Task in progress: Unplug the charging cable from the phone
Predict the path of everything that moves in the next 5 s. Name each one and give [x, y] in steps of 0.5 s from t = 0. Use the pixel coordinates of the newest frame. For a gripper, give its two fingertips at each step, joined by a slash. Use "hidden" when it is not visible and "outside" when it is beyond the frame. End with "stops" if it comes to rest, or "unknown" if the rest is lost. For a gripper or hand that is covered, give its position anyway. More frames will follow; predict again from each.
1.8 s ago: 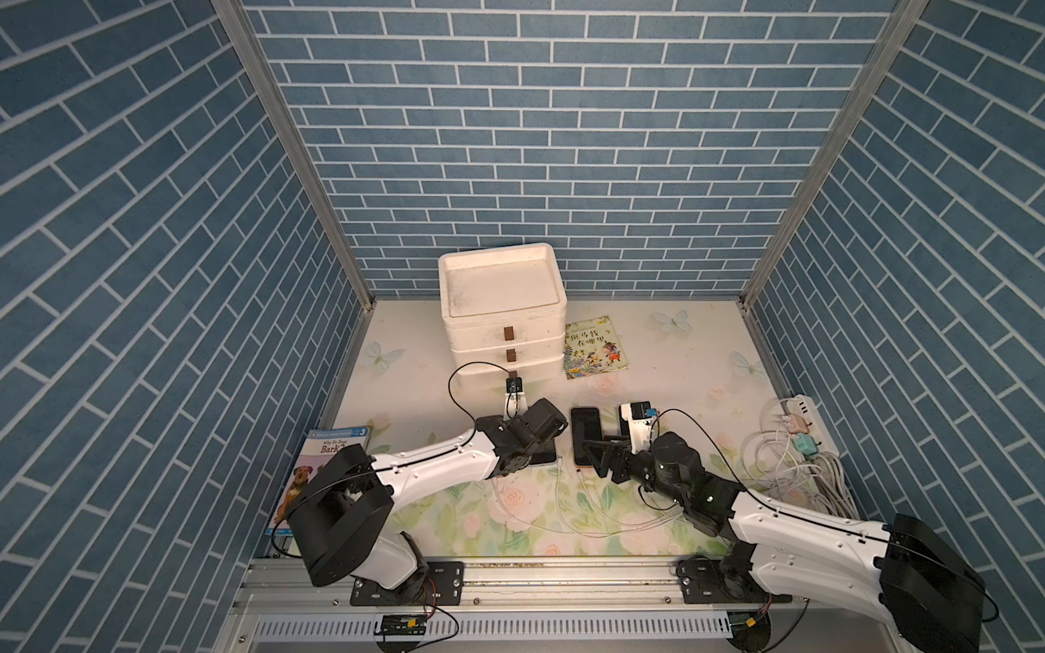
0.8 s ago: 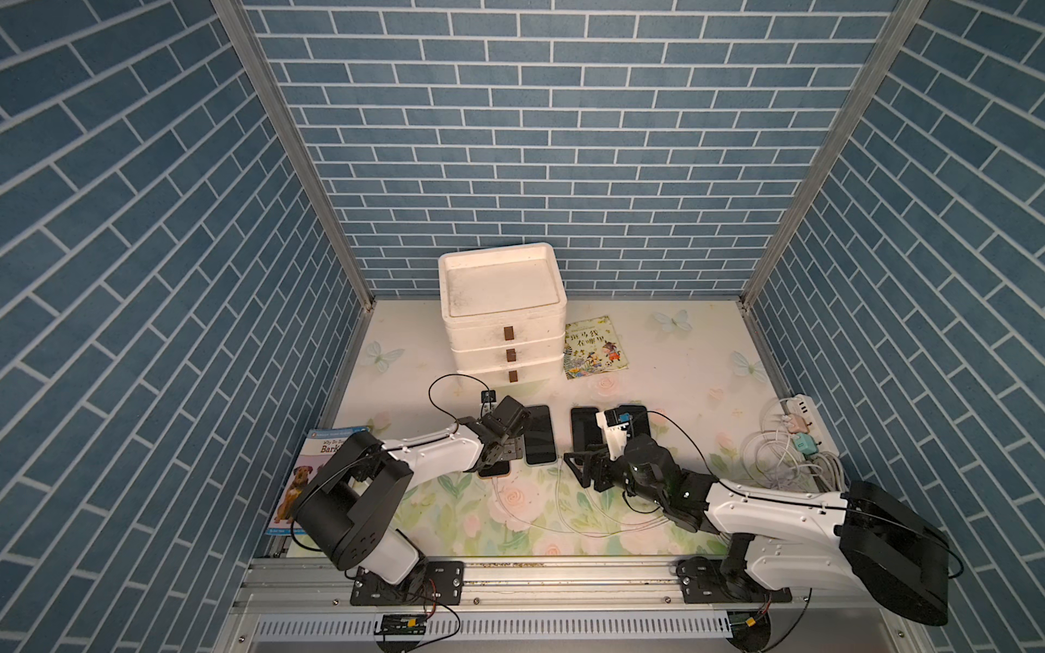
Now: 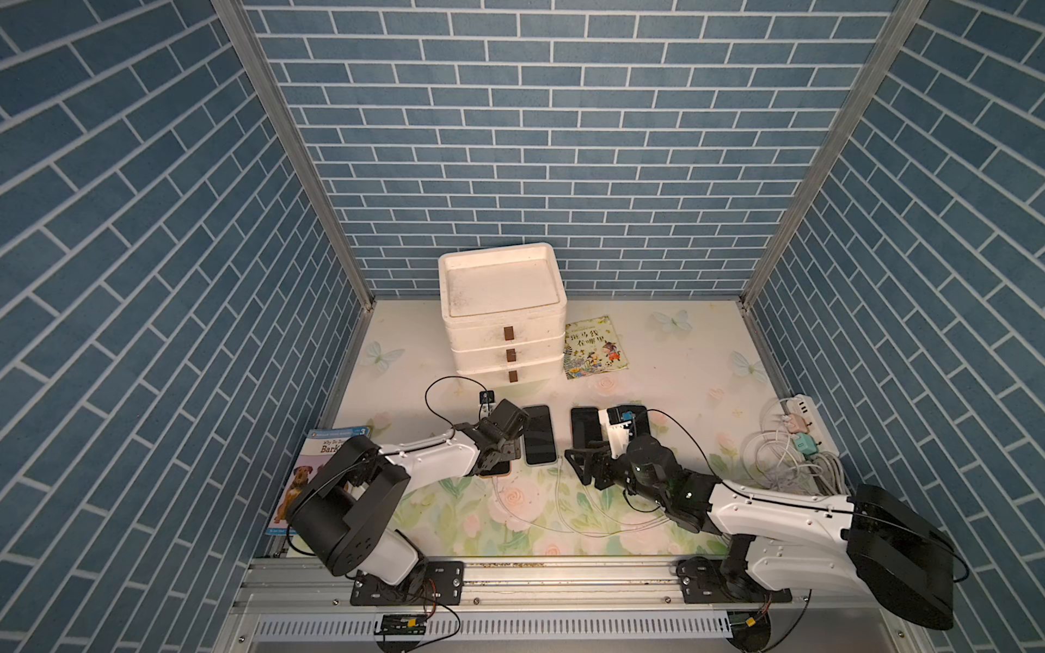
black smartphone: [491, 446] [488, 451] [487, 437] [486, 430] stops
robot's left gripper: [479, 446]/[511, 442] [474, 449]/[506, 444] [470, 440]/[503, 432] [466, 435]/[498, 423] [466, 434]/[496, 421] stops
robot's right gripper: [565, 454]/[588, 446] [525, 486]/[550, 469] [513, 489]/[533, 472] [506, 506]/[520, 490] [502, 509]/[512, 495] [498, 504]/[506, 495] [500, 503]/[508, 494] stops

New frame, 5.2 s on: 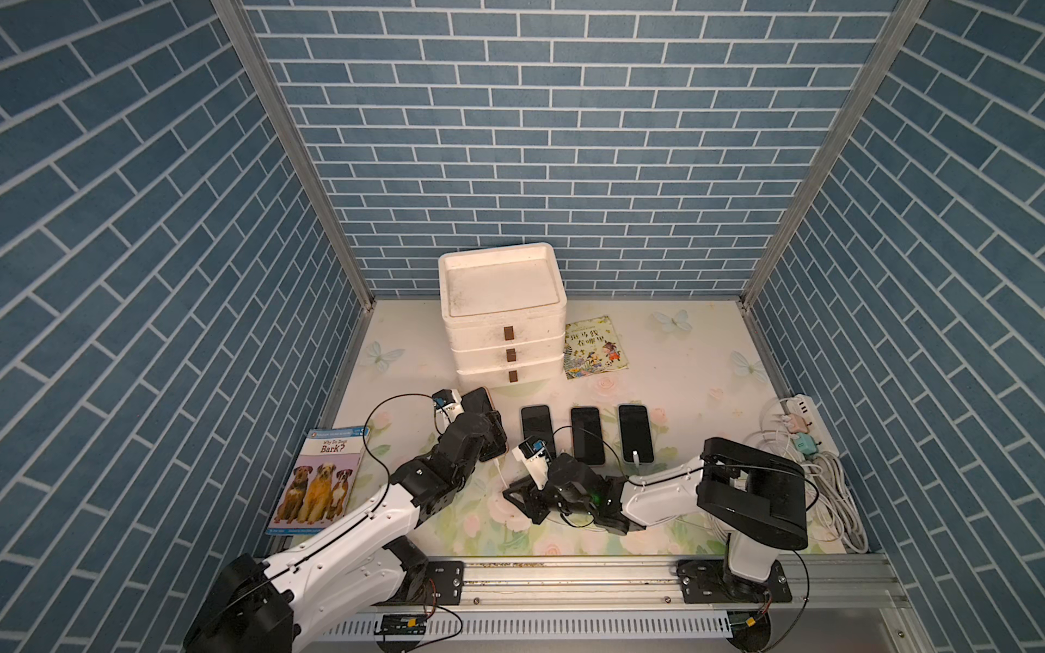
robot's left gripper: [469, 428]/[499, 414] [470, 427]/[499, 413] [469, 425]/[498, 411] [465, 420]/[494, 405] [458, 431]/[489, 417] [462, 431]/[495, 421] [472, 440]/[504, 434] [476, 438]/[507, 434] [475, 439]/[514, 433] [461, 380]/[504, 368] [366, 389]/[408, 365]
robot's right gripper: [504, 494]/[511, 487] [507, 491]/[508, 489] [506, 491]/[508, 489] [508, 499]/[510, 497] [507, 499]/[523, 484] [498, 516]/[511, 498] [529, 475]/[551, 457] [573, 441]/[599, 429] [579, 440]/[607, 429] [644, 386]/[681, 395] [712, 375]/[750, 391]

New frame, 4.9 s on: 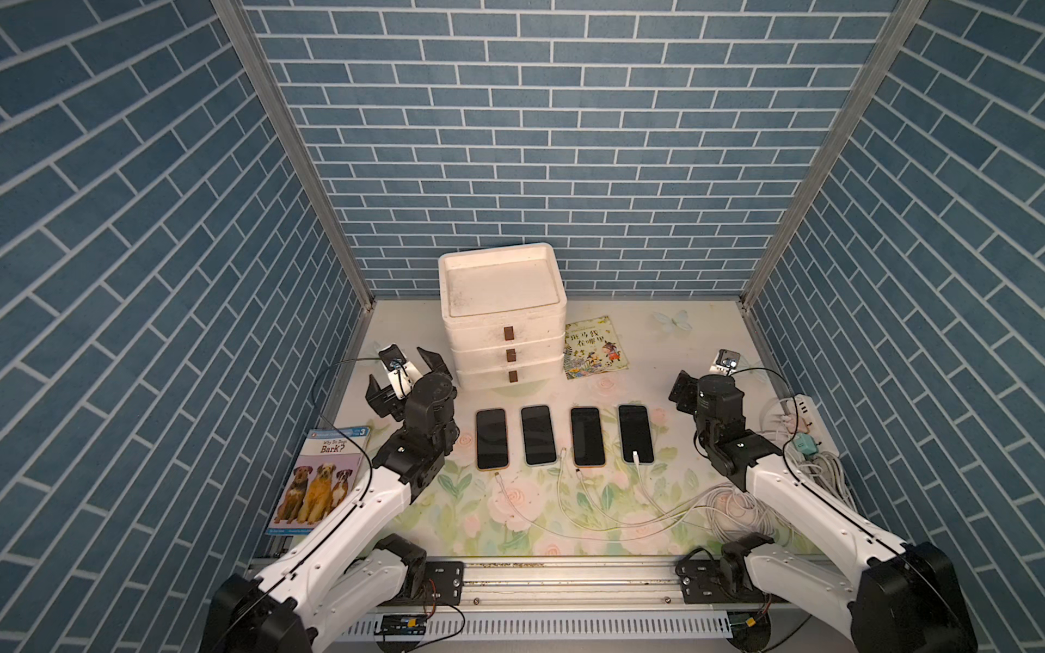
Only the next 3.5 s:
robot's left gripper: [375, 375]/[420, 350] [361, 406]/[401, 384] [385, 396]/[427, 383] stops
robot's right gripper: [683, 372]/[721, 384] [752, 405]/[788, 426] [694, 389]/[736, 394] stops

